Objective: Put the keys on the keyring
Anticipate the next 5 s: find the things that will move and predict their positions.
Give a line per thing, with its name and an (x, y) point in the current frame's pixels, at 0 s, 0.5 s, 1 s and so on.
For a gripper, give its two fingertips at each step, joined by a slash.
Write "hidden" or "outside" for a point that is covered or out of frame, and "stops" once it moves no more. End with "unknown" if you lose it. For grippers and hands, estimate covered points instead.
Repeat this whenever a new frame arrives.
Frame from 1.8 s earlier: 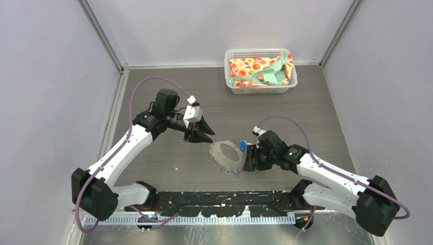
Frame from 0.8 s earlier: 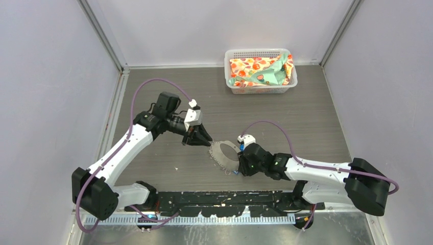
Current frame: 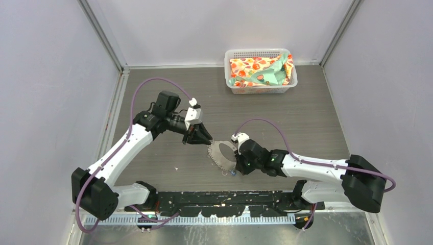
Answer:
large flat metal keyring disc: (224, 155) (224, 155) (224, 155) (224, 155) (224, 155) (224, 155) (224, 155) (225, 155) (227, 153) (229, 148) (213, 142)
robot's left gripper: (212, 140)/(211, 143) (225, 158)/(221, 167) (233, 162)/(232, 170) (235, 163)/(235, 168) (236, 165)/(236, 171) (238, 167)/(238, 170) (237, 168)/(237, 170) (238, 170)/(238, 170) (242, 156)/(243, 156) (240, 140)/(240, 140) (213, 130)/(213, 130)
robot's right gripper: (237, 168)/(237, 168) (245, 158)/(253, 157) (269, 149)/(279, 152) (274, 149)/(284, 153) (275, 149)/(285, 153) (275, 149)/(285, 153) (275, 149)/(285, 153) (276, 149)/(285, 153) (277, 147)/(286, 151) (259, 149)/(268, 150) (235, 173)/(242, 170)

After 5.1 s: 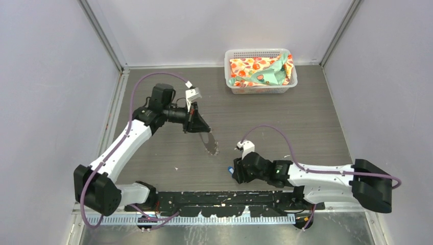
large flat metal keyring disc: (209, 141) (209, 146) (203, 144) (199, 150) (202, 148) (204, 142) (201, 143) (201, 142) (199, 145) (197, 147) (204, 154)
key with blue tag: (231, 171) (231, 171) (231, 171) (230, 171) (230, 171) (230, 171) hidden hidden hidden hidden (225, 157)
robot's left gripper: (210, 130)/(211, 130) (204, 134)/(204, 134) (200, 134)/(201, 135) (199, 138)/(199, 139) (198, 139)/(198, 140) (200, 135)/(200, 135) (199, 133)/(200, 134) (198, 135)/(198, 136) (196, 136)/(196, 136) (196, 136)/(196, 136) (200, 141)/(200, 141)
robot's right gripper: (234, 176)/(241, 172) (233, 178)/(239, 175) (239, 175)/(239, 175) (236, 152)/(236, 152) (236, 173)/(244, 169) (230, 178)/(237, 175) (226, 176)/(233, 172) (230, 176)/(234, 172) (228, 174)/(230, 172) (232, 162)/(232, 162) (225, 153)/(225, 153)

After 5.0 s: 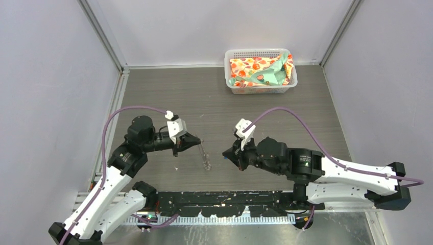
key with blue tag: (225, 157) (212, 153) (205, 150) (206, 149) (207, 148) stops
robot's right gripper: (224, 152)/(224, 152) (208, 147)/(208, 147) (203, 144)/(203, 144) (203, 143)/(203, 143) (204, 142)/(204, 142) (207, 139)/(207, 139) stops

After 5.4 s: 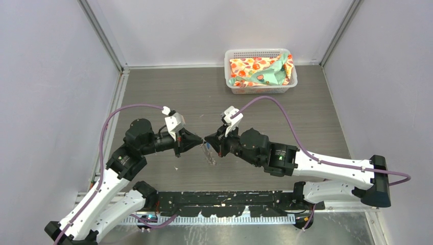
robot's left gripper: (203, 140)/(203, 140) (203, 139)/(203, 140) (206, 136)/(206, 137) (206, 132)/(207, 133) (208, 133)/(208, 134) stops
robot's right gripper: (207, 136)/(207, 136) (208, 136)/(208, 136) (211, 133)/(211, 133) (213, 134)/(218, 130) (225, 128)/(234, 118) (213, 141)/(216, 134) (221, 143)/(224, 134) (210, 139)/(211, 131) (209, 138)/(209, 136) (215, 137)/(217, 128) (211, 135)/(211, 133)

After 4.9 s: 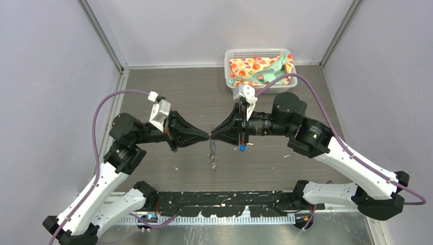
large flat metal keyring disc: (212, 148) (211, 151) (214, 151) (215, 155) (214, 157) (212, 158) (214, 156) (212, 151) (215, 142) stops
key with blue tag: (214, 143) (214, 143) (213, 146) (214, 148) (215, 150) (215, 152) (216, 149) (216, 141) (216, 137) stops
robot's left gripper: (209, 135)/(209, 136) (209, 134)/(209, 135) (208, 130)/(208, 141) (212, 139)/(210, 146) (210, 145)/(209, 149) (210, 145)/(210, 146) (211, 137)/(211, 137) (210, 131)/(210, 131) (210, 130)/(210, 131) (209, 127)/(209, 127) (209, 126)/(209, 127)
robot's right gripper: (211, 135)/(211, 132) (210, 137)/(210, 134) (214, 134)/(214, 134) (211, 142)/(211, 142) (212, 142)/(212, 142) (211, 145)/(211, 145) (212, 143)/(214, 139) (219, 135)/(222, 127) (215, 129)/(216, 127) stops

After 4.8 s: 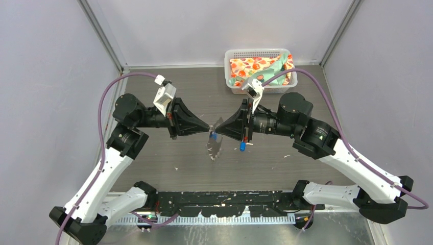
large flat metal keyring disc: (215, 139) (213, 145) (210, 142) (212, 141) (214, 145) (210, 146) (206, 149) (206, 151) (211, 155) (213, 156) (213, 148)
key with blue tag: (214, 135) (214, 134) (216, 133) (214, 136) (215, 137) (213, 140) (212, 145) (213, 147) (213, 149) (214, 151) (217, 142)
robot's left gripper: (209, 127)/(209, 127) (209, 126)/(209, 127) (209, 126)/(209, 126) (209, 127)/(208, 127) (208, 127)/(208, 128) (208, 126)/(208, 131) (208, 135)/(207, 141) (209, 139)/(208, 143) (209, 140)/(208, 143) (209, 141)/(209, 141) (211, 136)/(211, 136)
robot's right gripper: (216, 130)/(216, 129) (216, 132)/(216, 132) (216, 136)/(218, 132) (217, 128)/(220, 119) (211, 129)/(212, 126) (211, 129)/(211, 129) (208, 135)/(208, 135) (209, 137)/(209, 137) (210, 139)/(210, 139) (210, 141)/(210, 140) (222, 137)/(226, 128)

